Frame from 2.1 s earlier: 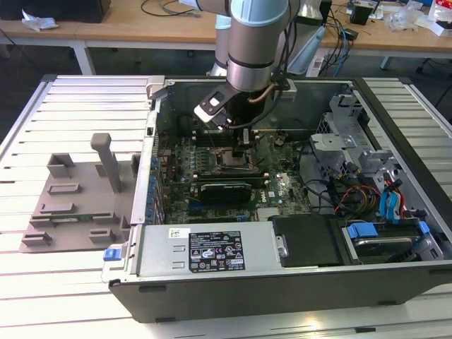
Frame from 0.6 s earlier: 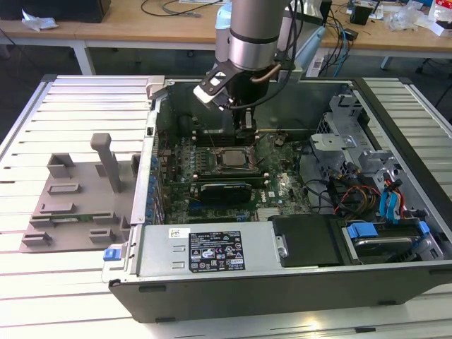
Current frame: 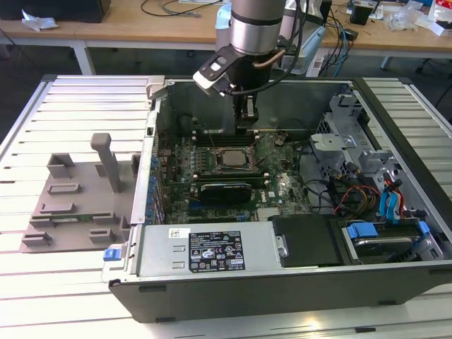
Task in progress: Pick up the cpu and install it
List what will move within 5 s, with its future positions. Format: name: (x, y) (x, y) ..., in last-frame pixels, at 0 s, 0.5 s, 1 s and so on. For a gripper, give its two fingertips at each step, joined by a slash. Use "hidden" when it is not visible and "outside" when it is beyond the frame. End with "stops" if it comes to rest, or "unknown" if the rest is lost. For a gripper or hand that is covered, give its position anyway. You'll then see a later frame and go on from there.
gripper: (238, 142)/(238, 142) (239, 141)/(238, 141) (238, 141)/(238, 141) (238, 141)/(238, 141) (238, 141)/(238, 141) (239, 139)/(239, 139) (239, 134)/(239, 134) (239, 133)/(239, 133) (239, 133)/(239, 133) (242, 133)/(242, 133) (249, 133)/(249, 132)

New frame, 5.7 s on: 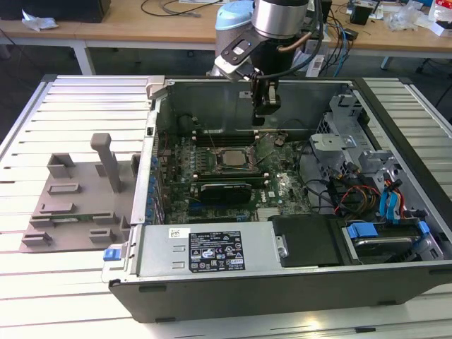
gripper: (256, 133)/(256, 132) (263, 132)/(263, 132) (274, 132)/(274, 132) (277, 136)/(277, 136) (278, 139)/(278, 139) (282, 142)/(282, 142) (281, 148)/(281, 148) (277, 149)/(277, 149) (277, 149)/(277, 149) (277, 149)/(277, 149) (274, 149)/(274, 149)

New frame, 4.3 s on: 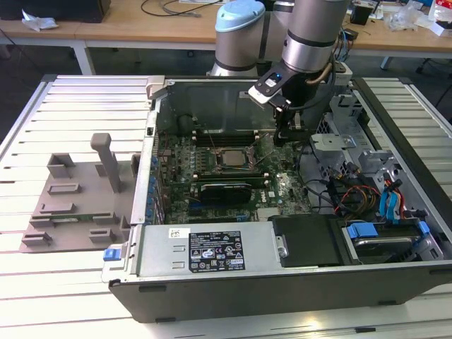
metal CPU socket cover: (262, 149) (261, 149) (260, 148) (257, 147) (255, 146) (252, 146) (249, 145) (238, 155) (234, 158) stops
gripper: (277, 149)/(277, 149) (275, 149)/(275, 149) (272, 149)/(272, 149) (269, 149)/(268, 149) (265, 150)/(265, 149) (261, 150)/(261, 150) (257, 150)/(257, 150) (254, 150)/(253, 150) (250, 150)/(250, 150) (247, 151)/(247, 150) (243, 151)/(243, 151)

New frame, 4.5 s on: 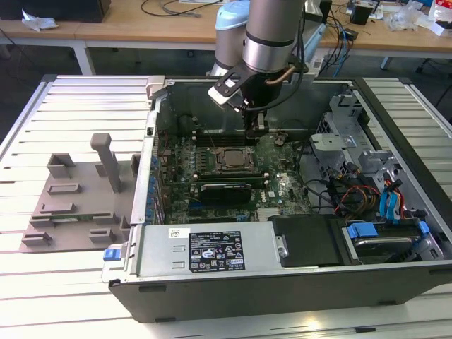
gripper: (247, 151)/(247, 150) (243, 151)/(243, 151) (240, 151)/(240, 151) (235, 152)/(235, 151) (232, 153)/(232, 153) (230, 154)/(230, 154) (228, 158)/(227, 158) (227, 161)/(227, 161) stops

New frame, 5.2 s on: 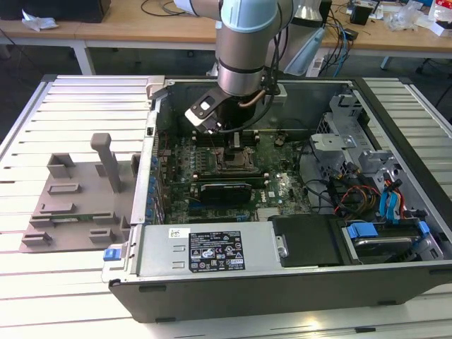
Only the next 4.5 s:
gripper: (229, 164)/(229, 164) (230, 162)/(230, 162) (230, 161)/(230, 161) (230, 160)/(230, 160) (230, 160)/(230, 159) (231, 159)/(230, 159) (231, 158)/(231, 158) (231, 157)/(231, 157) stops

